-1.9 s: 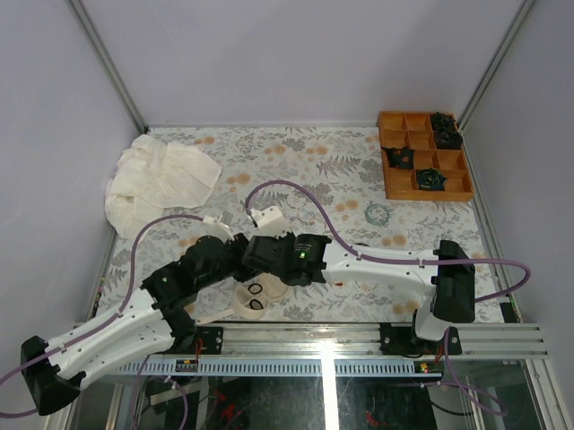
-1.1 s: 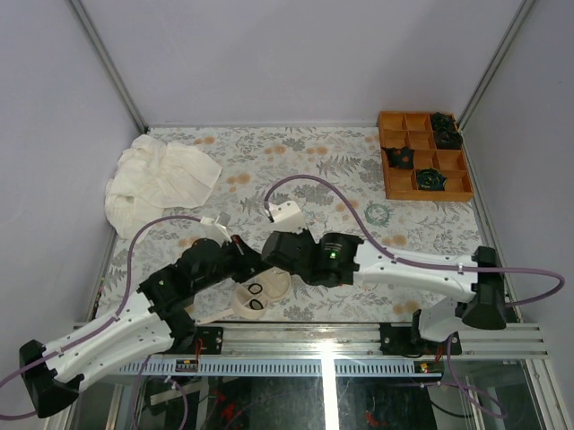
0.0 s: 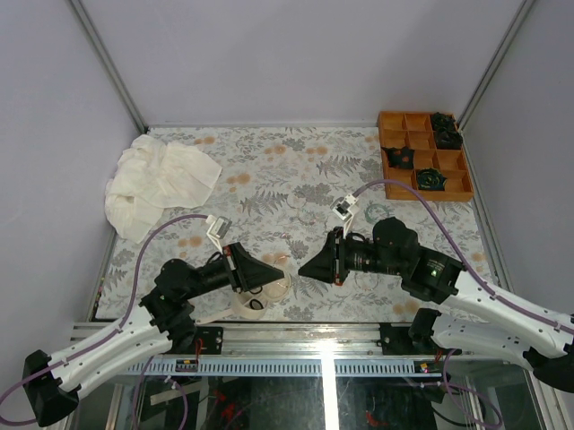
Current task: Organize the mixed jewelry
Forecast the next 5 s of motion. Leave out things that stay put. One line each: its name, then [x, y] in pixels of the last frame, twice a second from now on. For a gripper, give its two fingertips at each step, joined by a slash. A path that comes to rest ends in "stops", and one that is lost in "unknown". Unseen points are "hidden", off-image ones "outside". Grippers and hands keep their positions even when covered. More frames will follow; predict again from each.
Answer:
round beige jewelry case: [261, 292] [261, 292] [261, 292] [261, 292] [258, 296] [258, 296] [257, 297] [254, 304] stops
thin silver hoop: [284, 268] [285, 268] [303, 271] [293, 268] [280, 271] [276, 276] [271, 280] [268, 288] stops
small black ring: [255, 288] [255, 288] [255, 288] [255, 288] [250, 292] [250, 293] [250, 294] [249, 300] stops
robot's left gripper: [287, 276]/[287, 276] [285, 272]/[286, 274] [267, 271]/[268, 270] [249, 301]/[249, 301] [244, 308]/[244, 308] stops
robot's right gripper: [298, 270]/[300, 268] [300, 268]/[300, 268] [310, 265]/[310, 265] [299, 268]/[299, 268] [289, 268]/[289, 268] [277, 274]/[277, 274] [278, 279]/[278, 279] [276, 286]/[276, 286] [273, 289]/[273, 289] [270, 288]/[280, 281] [271, 280]/[279, 273]

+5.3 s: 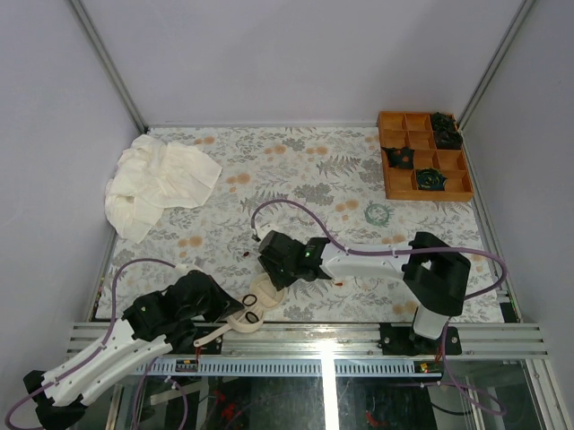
round beige jewelry case: [256, 304] [256, 303] [256, 302] [259, 292] [270, 284] [275, 280] [278, 279] [278, 279] [278, 279] [277, 281] [273, 283]
thin silver hoop: [268, 289] [268, 289] [268, 289] [271, 282] [283, 273] [288, 270] [291, 270] [291, 270] [291, 270] [290, 272] [287, 273]
small black ring: [249, 300] [250, 299] [251, 298] [252, 287] [264, 278] [270, 275] [272, 273] [273, 273] [272, 274] [270, 274] [267, 277]
robot's left gripper: [244, 306]/[244, 306] [244, 304]/[245, 304] [243, 298]/[246, 296] [243, 293]/[246, 291] [243, 293]/[246, 290] [247, 290]/[248, 289] [250, 289]/[252, 287] [252, 288]/[256, 285] [254, 285]/[258, 282] [252, 291]/[254, 289] [248, 298]/[250, 296]
robot's right gripper: [274, 283]/[282, 277] [278, 277]/[284, 273] [279, 277]/[283, 274] [284, 272]/[285, 272] [299, 260]/[299, 260] [299, 256]/[305, 251] [295, 258]/[302, 253] [293, 260]/[300, 255] [292, 260]/[299, 255] [280, 267]/[286, 263] [271, 270]/[278, 266]

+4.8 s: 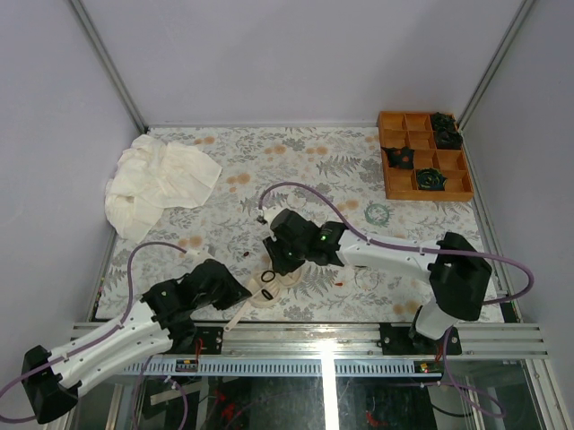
robot's right gripper: [274, 269]/[281, 264] [268, 273]/[274, 267] [268, 276]/[275, 270] [271, 273]/[271, 273] [264, 277]/[264, 277] [251, 280]/[251, 280] [258, 281]/[258, 281] [259, 282]/[259, 281] [254, 285]/[259, 279] [263, 287]/[266, 284] [262, 293]/[263, 292]

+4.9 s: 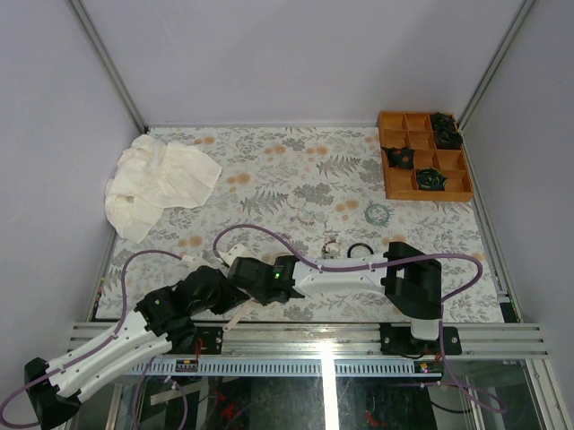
robot's left gripper: [247, 299]/[248, 298] [247, 299]/[249, 298] [247, 299]/[248, 298] [247, 299]/[248, 298] [247, 299]/[248, 298] [247, 299]/[248, 298] [247, 299]/[248, 297] [246, 298]/[247, 297] [240, 288]/[240, 288] [234, 286]/[235, 286] [229, 289]/[235, 282]
robot's right gripper: [262, 292]/[264, 290] [261, 294]/[262, 293] [260, 292]/[268, 282] [292, 251]/[310, 242] [290, 254]/[309, 247] [277, 260]/[294, 254] [273, 261]/[289, 255] [259, 279]/[274, 269] [251, 285]/[266, 276] [249, 284]/[262, 275] [246, 292]/[260, 281]

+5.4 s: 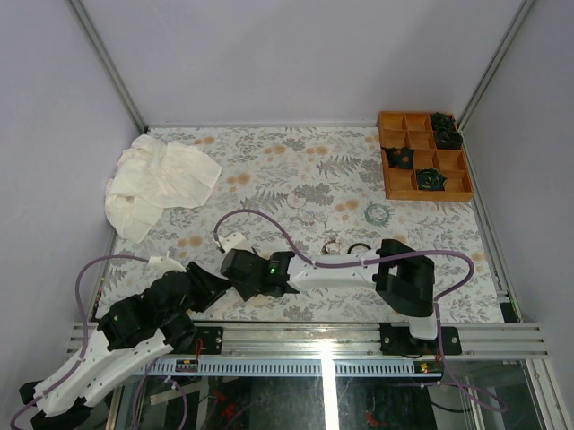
round beige jewelry case: [264, 284] [266, 284] [269, 283] [272, 283] [275, 282] [277, 282] [280, 281] [283, 281] [286, 281] [288, 280] [291, 280]
robot's left gripper: [227, 289]/[233, 283] [229, 288]/[235, 282] [235, 288]/[238, 285] [237, 294]/[247, 286] [250, 285]/[250, 285] [262, 270]/[262, 270] [273, 265]/[273, 265] [276, 267]/[276, 267] [276, 268]/[276, 268] [277, 269]/[277, 269] [280, 272]/[281, 270]
robot's right gripper: [244, 288]/[257, 278] [257, 282]/[270, 274] [282, 276]/[295, 269] [283, 276]/[295, 269] [282, 276]/[294, 270] [282, 276]/[294, 270] [281, 277]/[294, 270] [289, 281]/[308, 270] [298, 281]/[318, 271] [297, 278]/[317, 268] [295, 276]/[310, 268]

